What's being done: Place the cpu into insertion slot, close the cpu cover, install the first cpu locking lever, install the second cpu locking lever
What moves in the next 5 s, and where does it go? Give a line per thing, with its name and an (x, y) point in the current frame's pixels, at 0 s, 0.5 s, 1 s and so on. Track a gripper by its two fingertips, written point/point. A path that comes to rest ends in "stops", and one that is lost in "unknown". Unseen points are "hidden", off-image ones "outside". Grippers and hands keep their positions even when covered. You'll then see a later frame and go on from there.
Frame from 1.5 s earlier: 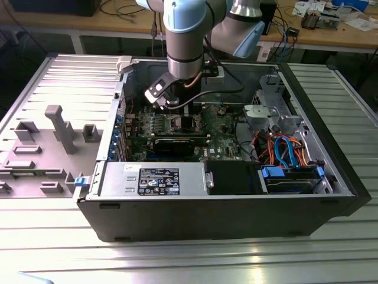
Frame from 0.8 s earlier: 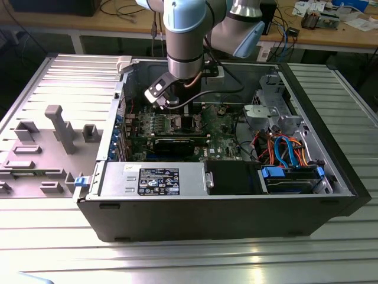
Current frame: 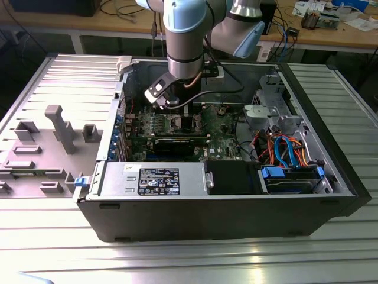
gripper: (186, 130)/(186, 119) (186, 131)/(186, 118) (186, 131)/(186, 117) (187, 130)/(186, 117) (187, 130)/(186, 117) (187, 130)/(186, 115) (187, 130)/(186, 115) (187, 129)/(186, 114) (187, 126)/(186, 112) (187, 121)/(187, 115) (187, 118)/(187, 118)

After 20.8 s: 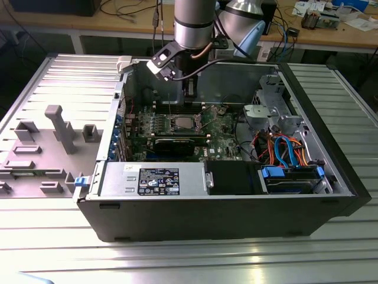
gripper: (188, 107)/(188, 106) (188, 107)/(188, 106) (188, 107)/(188, 106) (189, 107)/(189, 106) (191, 107)/(191, 106) (192, 105)/(192, 105) (192, 105)/(192, 105) (193, 105)/(193, 105) (194, 105)/(194, 105) (196, 105)/(196, 105) (198, 105)/(198, 105)

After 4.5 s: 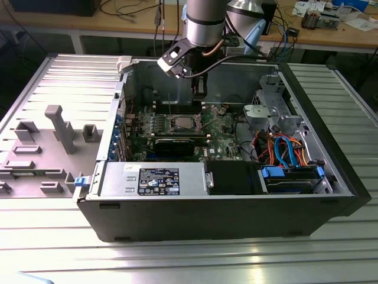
gripper: (196, 105)/(196, 105) (198, 105)/(198, 105) (201, 105)/(201, 105) (201, 105)/(201, 105) (201, 105)/(201, 105) (201, 105)/(201, 105) (202, 106)/(202, 106) (205, 106)/(205, 106) (208, 106)/(208, 106) stops

